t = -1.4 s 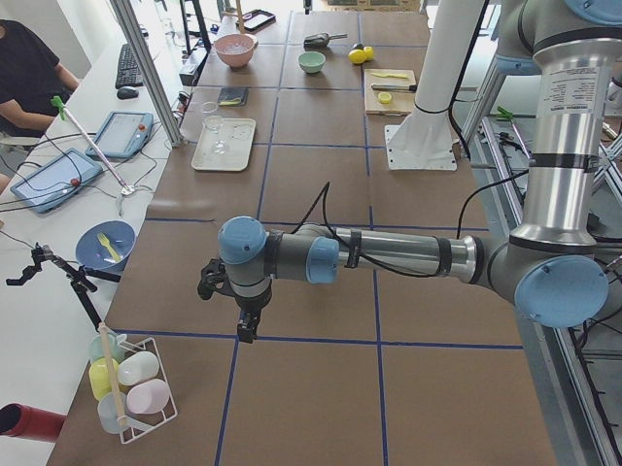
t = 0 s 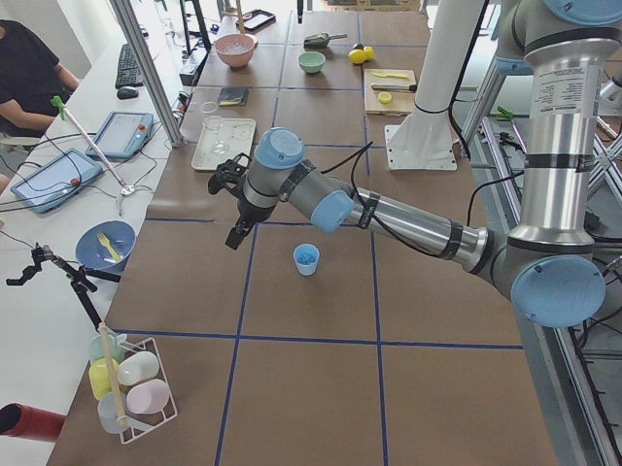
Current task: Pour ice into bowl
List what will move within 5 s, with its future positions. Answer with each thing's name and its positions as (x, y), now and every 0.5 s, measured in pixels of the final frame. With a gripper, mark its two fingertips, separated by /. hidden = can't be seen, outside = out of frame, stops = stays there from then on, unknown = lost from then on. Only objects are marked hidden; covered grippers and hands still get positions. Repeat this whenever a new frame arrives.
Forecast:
green bowl: (311, 62) (311, 62) (311, 62) (312, 62) (313, 57) (305, 54) (296, 57) (299, 73) (302, 89) (306, 101) (310, 107)
robot's left gripper: (235, 246)/(253, 221) (251, 224)/(266, 201) (253, 221)/(267, 198) (252, 221)/(267, 198) (254, 220)/(267, 198) (271, 229)/(282, 205) (301, 245)/(306, 219) (321, 263)/(322, 239) (326, 275)/(324, 250) (311, 272)/(310, 248) (302, 277)/(300, 253)
robot's right gripper: (302, 23)/(302, 18) (305, 45)/(306, 40) (314, 58)/(315, 51) (317, 59)/(317, 55) (317, 55)/(318, 55) (312, 48)/(312, 48) (300, 55)/(300, 55) (300, 74)/(300, 74) (307, 91)/(307, 91) (313, 99)/(313, 98) (319, 108)/(320, 107)

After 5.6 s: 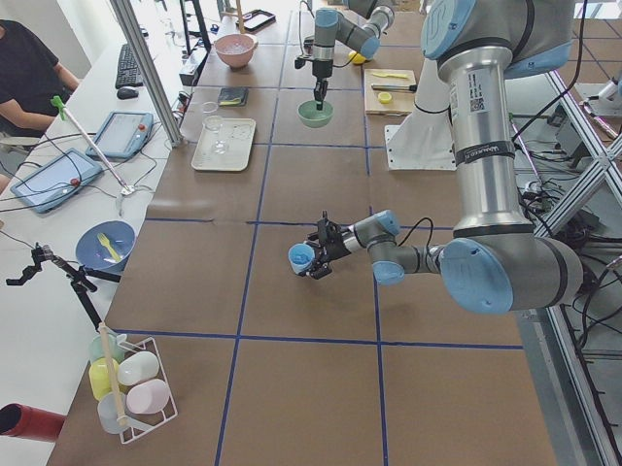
light blue cup: (301, 258) (300, 258) (297, 252) (294, 235) (291, 218) (287, 204) (288, 186) (303, 162) (306, 159) stops
green bowl: (315, 114) (317, 116) (318, 125) (317, 151) (316, 164) stops
ice cubes: (301, 257) (300, 257) (297, 252) (294, 235) hidden hidden hidden hidden hidden hidden hidden
robot's left gripper: (300, 274)/(299, 250) (297, 273)/(296, 255) (294, 266)/(294, 249) (291, 243)/(291, 226) (285, 234)/(287, 219) (280, 222)/(284, 209) (283, 192)/(287, 185) (298, 166)/(302, 165) (301, 159)/(305, 164) (301, 152)/(306, 162) (300, 151)/(306, 166)
robot's right gripper: (320, 109)/(321, 109) (321, 109)/(321, 109) (323, 118)/(323, 117) (321, 149)/(321, 148) (319, 159)/(320, 158) (311, 150)/(314, 143) (308, 119)/(312, 112) (310, 110)/(313, 103) stops

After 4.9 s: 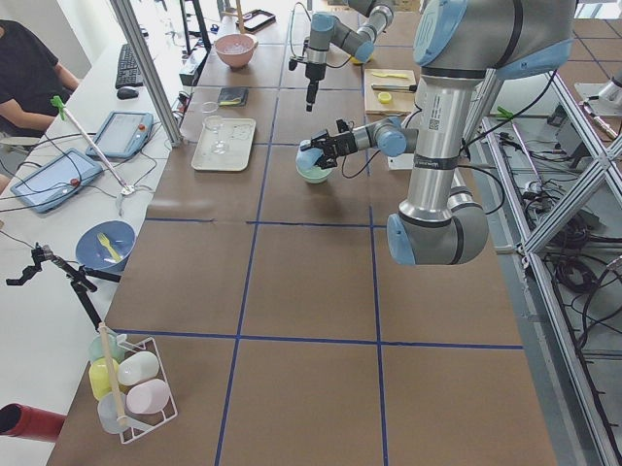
light blue cup: (309, 157) (309, 157) (308, 157) (309, 155) (309, 153) (310, 150) (307, 166) (303, 186) (299, 205) (295, 222) (290, 240)
robot's left gripper: (301, 151)/(306, 165) (300, 150)/(305, 166) (299, 150)/(305, 168) (299, 150)/(304, 168) (299, 147)/(305, 165) (300, 143)/(307, 160) (298, 153)/(306, 164) (292, 178)/(302, 182) (290, 217)/(299, 212) (293, 249)/(299, 237) (285, 258)/(291, 245)
robot's right gripper: (310, 110)/(313, 103) (310, 110)/(313, 103) (310, 110)/(313, 103) (311, 111)/(314, 103) (311, 111)/(314, 103) (312, 112)/(315, 104) (313, 113)/(316, 106) (313, 114)/(316, 106) (312, 128)/(316, 119) (307, 147)/(311, 137) (312, 160)/(316, 149)

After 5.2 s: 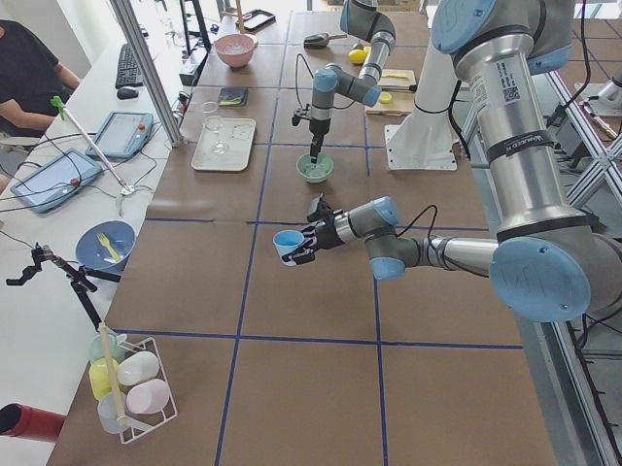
light blue cup: (289, 247) (289, 250) (290, 253) (291, 257) (293, 260) (295, 263) stops
green bowl: (314, 168) (308, 150) (301, 133) (296, 116) (300, 106) (303, 95) (307, 87) (311, 81) (320, 74) (320, 66) (318, 60)
ice cubes: (314, 172) (308, 154) (301, 137) (296, 120) (300, 109) (303, 98) (307, 90) (311, 84) (320, 77) (320, 69) (318, 63)
robot's left gripper: (283, 258)/(288, 244) (282, 265)/(287, 251) (285, 272)/(287, 254) (287, 270)/(288, 251) (290, 274)/(290, 257) (291, 277)/(292, 260) (293, 279)/(294, 257) (293, 275)/(294, 252) (288, 262)/(291, 239) (271, 246)/(277, 226) (268, 245)/(275, 225)
robot's right gripper: (314, 162)/(318, 152) (317, 158)/(317, 157) (307, 139)/(307, 138) (301, 108)/(301, 108) (305, 92)/(305, 91) (308, 87)/(308, 86) (310, 82)/(310, 81) (314, 74)/(314, 74) (322, 68)/(323, 68) (321, 60)/(321, 60) (319, 53)/(319, 53)

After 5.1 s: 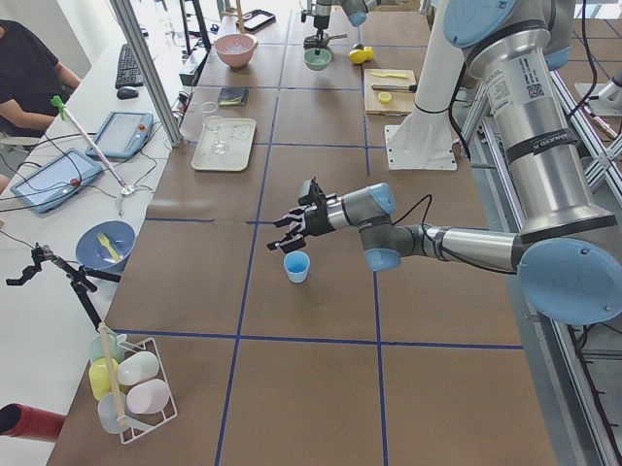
robot's left gripper: (268, 246)/(275, 226) (269, 251)/(278, 230) (259, 260)/(272, 240) (254, 279)/(271, 258) (276, 316)/(291, 289) (298, 333)/(308, 302) (293, 330)/(302, 297) (281, 332)/(289, 298) (279, 336)/(287, 301) (277, 334)/(285, 299) (275, 333)/(283, 298)
robot's right gripper: (319, 53)/(319, 53) (316, 49)/(316, 44) (315, 35)/(313, 25) (315, 15)/(311, 4) (316, 10)/(313, 1) (315, 10)/(311, 3) (315, 7)/(313, 2) stops

